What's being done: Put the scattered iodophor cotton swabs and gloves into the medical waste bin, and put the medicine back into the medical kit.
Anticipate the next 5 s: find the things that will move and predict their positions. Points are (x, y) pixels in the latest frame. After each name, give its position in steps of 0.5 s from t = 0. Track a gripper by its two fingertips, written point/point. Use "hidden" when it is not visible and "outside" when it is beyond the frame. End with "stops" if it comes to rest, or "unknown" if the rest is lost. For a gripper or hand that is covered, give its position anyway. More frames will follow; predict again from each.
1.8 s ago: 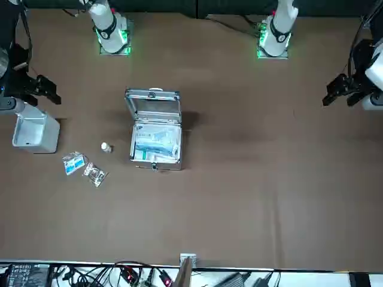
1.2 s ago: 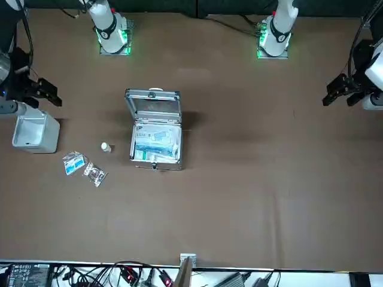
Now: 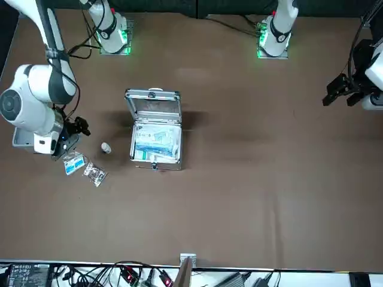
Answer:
blue and white glove packet: (74, 163) (74, 163) (74, 163) (74, 163) (74, 164) (70, 164) (67, 164) (61, 162) (42, 150) (29, 142) hidden
left gripper: (89, 134)/(75, 135) (87, 144)/(74, 145) (86, 153)/(73, 154) (84, 158)/(75, 158) (81, 159)/(77, 159) (77, 158)/(74, 158) (73, 157)/(70, 157) (67, 154)/(64, 154) (47, 141)/(44, 142) (34, 129)/(29, 133) (41, 128)/(32, 135)

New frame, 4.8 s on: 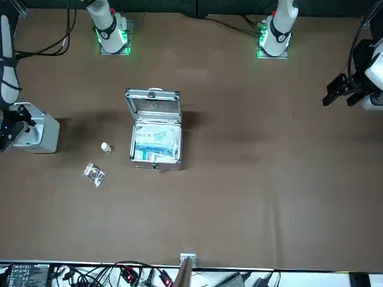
left gripper: (34, 124)/(26, 132) (55, 136)/(43, 143) (76, 149)/(61, 155) (102, 161)/(91, 169) (113, 170)/(98, 176) (112, 172)/(100, 177) (110, 173)/(102, 177) (109, 174)/(103, 177) stops

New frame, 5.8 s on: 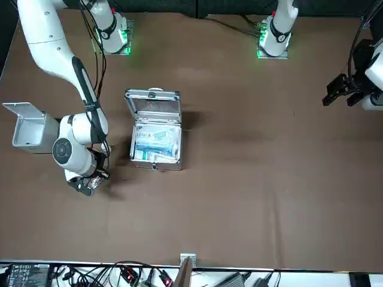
clear packet of iodophor swabs: (96, 178) (93, 179) (84, 181) (66, 174) (43, 163) (21, 149) (14, 129) (28, 132) hidden hidden hidden
left gripper: (108, 177)/(106, 179) (105, 178)/(103, 180) (95, 179)/(93, 181) (74, 171)/(72, 172) (50, 157)/(47, 159) (24, 141)/(22, 143) (14, 120)/(13, 122) (25, 120)/(12, 126) (43, 128)/(29, 134) (65, 136)/(49, 142) (94, 141)/(80, 148)

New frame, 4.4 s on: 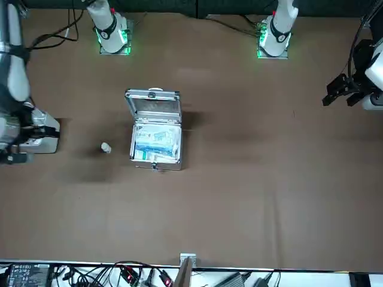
small white medicine bottle: (106, 148) (106, 148) (106, 148) (106, 148) (106, 149) (105, 150) (104, 153) (116, 154) (144, 151) (159, 148) (159, 151)
left gripper: (59, 135)/(43, 141) (92, 140)/(77, 147) (108, 146)/(96, 151) (111, 148)/(99, 152) (111, 149)/(101, 153) (110, 151)/(102, 154) (109, 156)/(101, 156) (122, 157)/(114, 156) (148, 153)/(141, 152) (163, 149)/(156, 149) (165, 152)/(156, 152)

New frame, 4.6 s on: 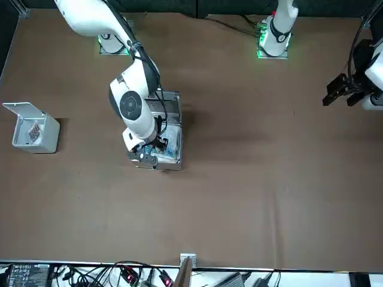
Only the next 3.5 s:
small white medicine bottle: (161, 148) (159, 151) (157, 155) stops
left gripper: (165, 148)/(158, 149) (165, 153)/(156, 152) (166, 158)/(154, 156) (165, 161)/(151, 159) (147, 156)/(130, 153) (104, 139)/(81, 139) (82, 119)/(59, 119) (68, 106)/(44, 106)

